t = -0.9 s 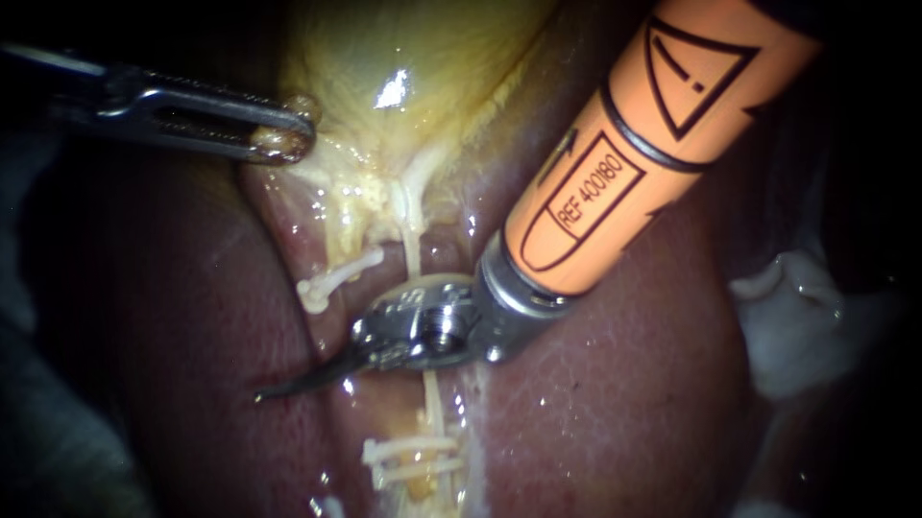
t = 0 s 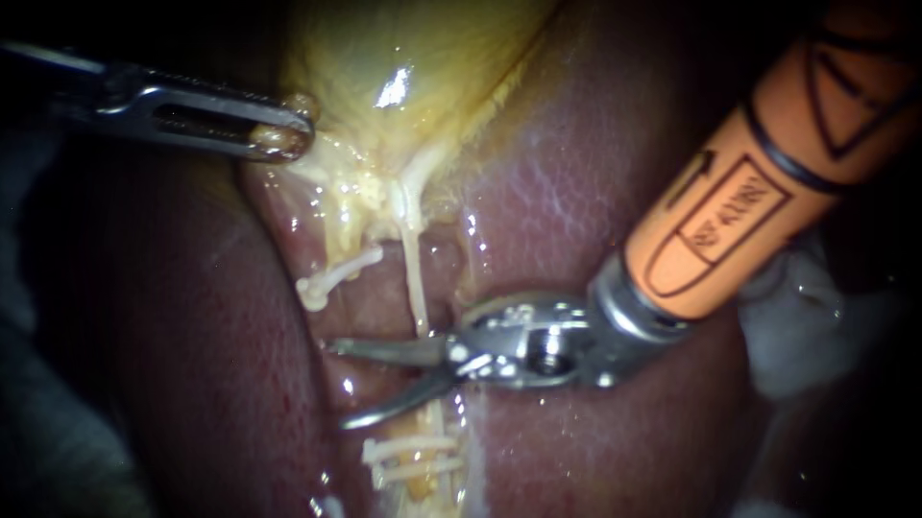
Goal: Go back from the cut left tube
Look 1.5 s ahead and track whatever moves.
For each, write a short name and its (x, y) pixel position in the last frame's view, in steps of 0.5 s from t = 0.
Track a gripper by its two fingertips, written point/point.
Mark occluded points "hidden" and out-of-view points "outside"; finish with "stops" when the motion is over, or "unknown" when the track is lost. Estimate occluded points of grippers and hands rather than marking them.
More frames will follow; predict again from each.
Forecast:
yellow-green gallbladder: (406, 95) (406, 95) (419, 101) (429, 107)
left gripper: (308, 141)/(313, 108) (308, 141)/(313, 108) (331, 152)/(335, 120) (349, 161)/(353, 129)
right gripper: (329, 347)/(341, 426) (524, 286)/(533, 380) (560, 268)/(563, 362) (588, 253)/(588, 348)

